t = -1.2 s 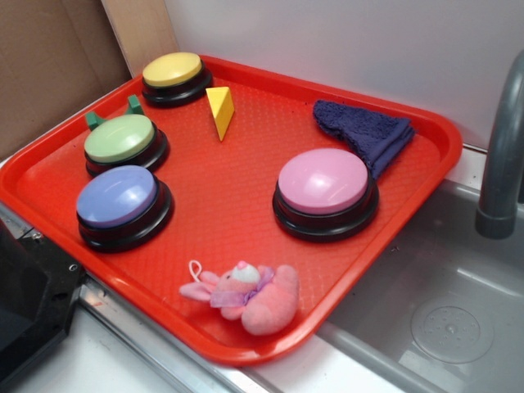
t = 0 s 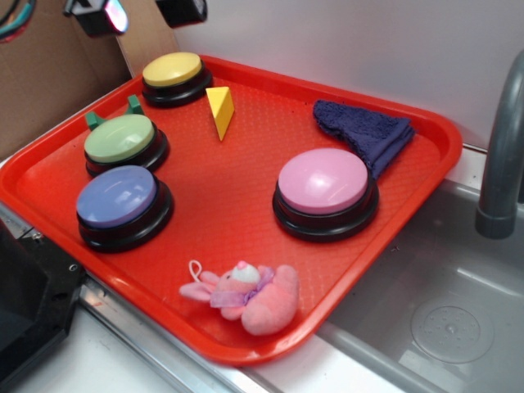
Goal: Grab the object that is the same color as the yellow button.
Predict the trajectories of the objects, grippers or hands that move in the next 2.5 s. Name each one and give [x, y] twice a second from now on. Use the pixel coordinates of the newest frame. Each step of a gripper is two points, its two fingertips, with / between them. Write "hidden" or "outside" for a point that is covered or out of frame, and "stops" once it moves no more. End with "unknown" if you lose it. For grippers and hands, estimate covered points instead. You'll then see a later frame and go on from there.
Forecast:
yellow triangular block: [220, 110] [220, 110] [220, 110] [214, 100] [189, 45] [169, 1]
robot's right gripper: [118, 18]/[182, 5] [172, 70]/[228, 55] [199, 102]/[250, 92] [212, 104]/[243, 98] [206, 42]/[240, 40] outside

